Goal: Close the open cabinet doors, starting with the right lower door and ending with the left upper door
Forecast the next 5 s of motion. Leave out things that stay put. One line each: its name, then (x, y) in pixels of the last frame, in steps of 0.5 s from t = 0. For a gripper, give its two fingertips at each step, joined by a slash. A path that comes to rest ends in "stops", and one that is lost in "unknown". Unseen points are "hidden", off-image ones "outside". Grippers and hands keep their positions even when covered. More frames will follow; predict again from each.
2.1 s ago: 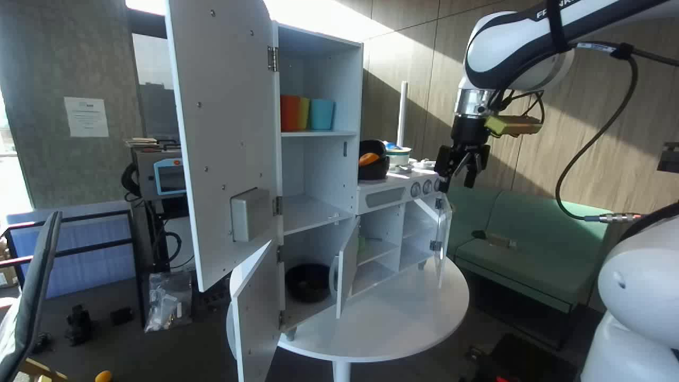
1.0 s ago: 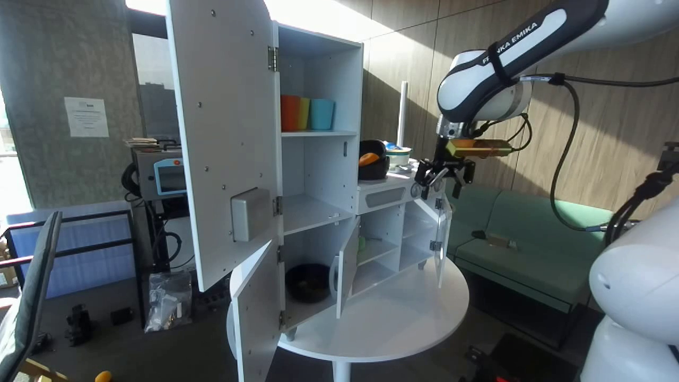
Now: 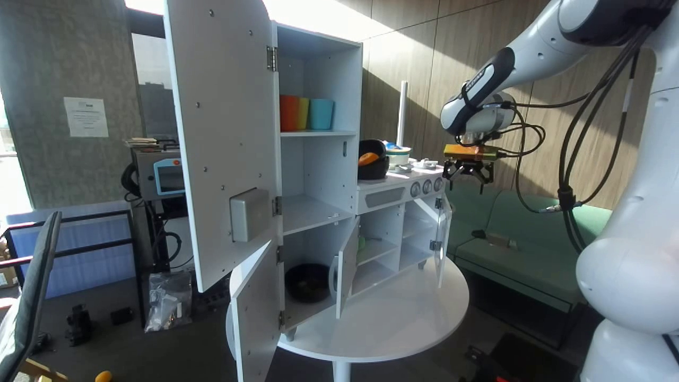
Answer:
white oven door with window: (443, 240) (443, 240) (435, 238) (426, 237) (424, 235) stops
gripper: (482, 192)/(454, 189) (490, 207)/(463, 206) (477, 216)/(451, 215) (455, 211)/(429, 207) (443, 211)/(418, 205) (437, 217)/(412, 210) (434, 221)/(411, 211) (454, 211)/(427, 205) (475, 212)/(445, 217) (438, 233)/(409, 245) (382, 237)/(351, 249)

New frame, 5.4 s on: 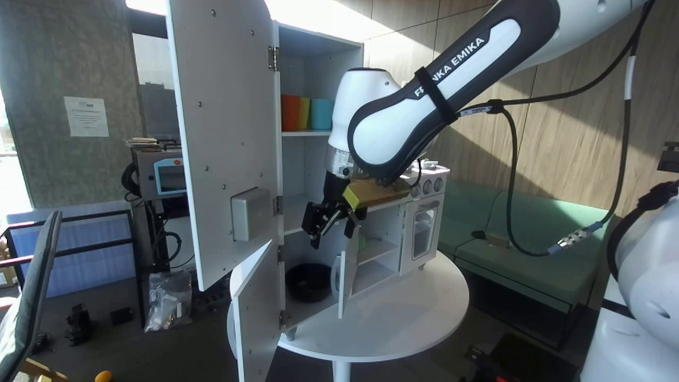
small white cabinet door with grey handle: (347, 265) (347, 265) (361, 261) (394, 248) (392, 242) (387, 239) stops
gripper: (347, 236)/(316, 246) (331, 238)/(302, 247) (353, 223)/(326, 230) (370, 222)/(344, 228) (389, 219)/(364, 224) (406, 221)/(379, 221) (405, 227)/(378, 223) (414, 218)/(388, 217) (449, 213)/(421, 223) (465, 231)/(442, 253) (433, 276)/(410, 303)

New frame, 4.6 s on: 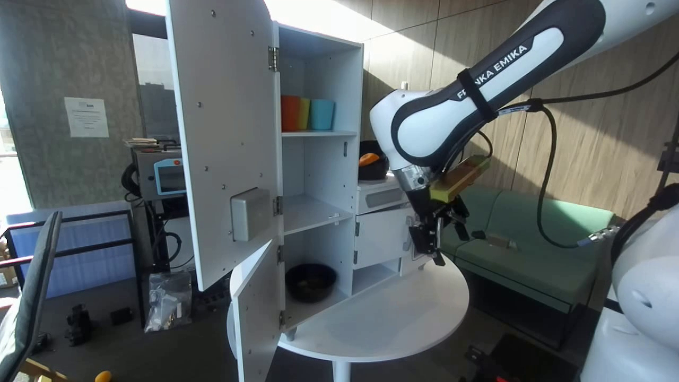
white freezer door with grey trim: (257, 317) (257, 317) (257, 317) (257, 317) (257, 317) (258, 318) (269, 320) (295, 318) (322, 303) (329, 286) (325, 277)
gripper: (464, 238)/(442, 262) (421, 284)/(395, 311) (343, 302)/(299, 317) (272, 290)/(221, 284) (274, 264)/(231, 254) (281, 267)/(238, 260) (297, 286)/(256, 283) (315, 277)/(276, 279) (346, 255)/(312, 264) (353, 235)/(323, 250) (362, 210)/(334, 221)

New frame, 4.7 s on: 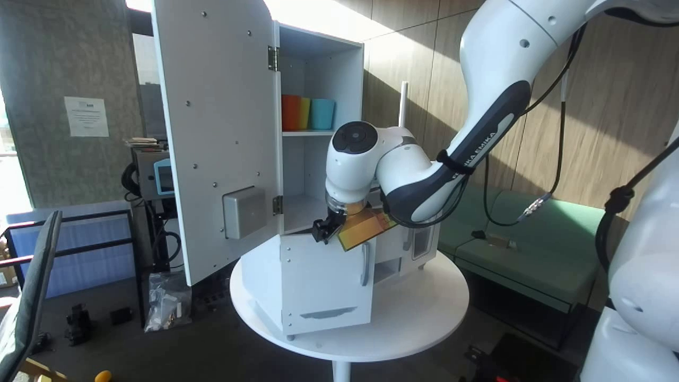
gripper: (354, 226)/(326, 240) (372, 209)/(344, 218) (381, 198)/(351, 202) (416, 176)/(382, 185) (402, 129)/(356, 131) (374, 102)/(309, 90) (310, 144)/(229, 131) (304, 164)/(223, 156) (274, 150)/(181, 139) (189, 80)/(80, 63) (154, 44)/(45, 28)

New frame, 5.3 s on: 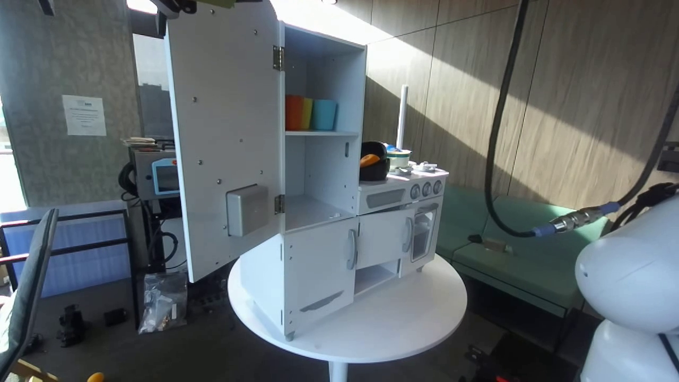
gripper: (156, 23)/(53, 4) (178, 21)/(91, 4) (194, 23)/(118, 12) (216, 23)/(148, 16) (238, 18)/(173, 13) (248, 8)/(177, 7) (258, 14)/(186, 15) (223, 20)/(134, 17) (209, 29)/(128, 27) (222, 33)/(154, 32) (239, 17)/(174, 15)

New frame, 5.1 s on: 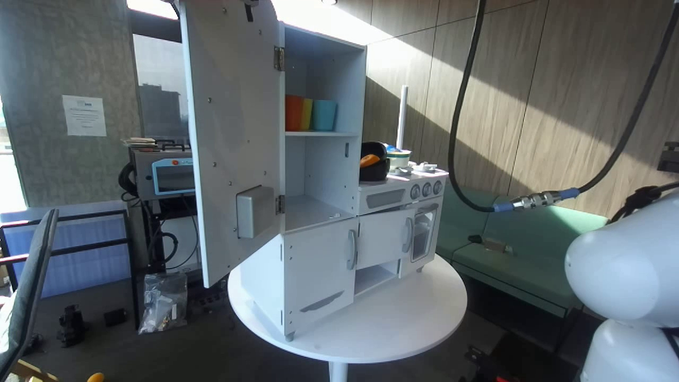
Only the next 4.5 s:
tall white fridge door with dispenser: (236, 131) (253, 134) (268, 136) (281, 136) (297, 134) (317, 129) (332, 124) (335, 120) (335, 118) (328, 118)
gripper: (247, 11)/(182, 9) outside outside outside/(275, 1) (358, 8)/(299, 15) (391, 8)/(335, 15) (412, 39)/(361, 46) (412, 64)/(367, 67) (403, 73)/(361, 74) (378, 88)/(340, 85)

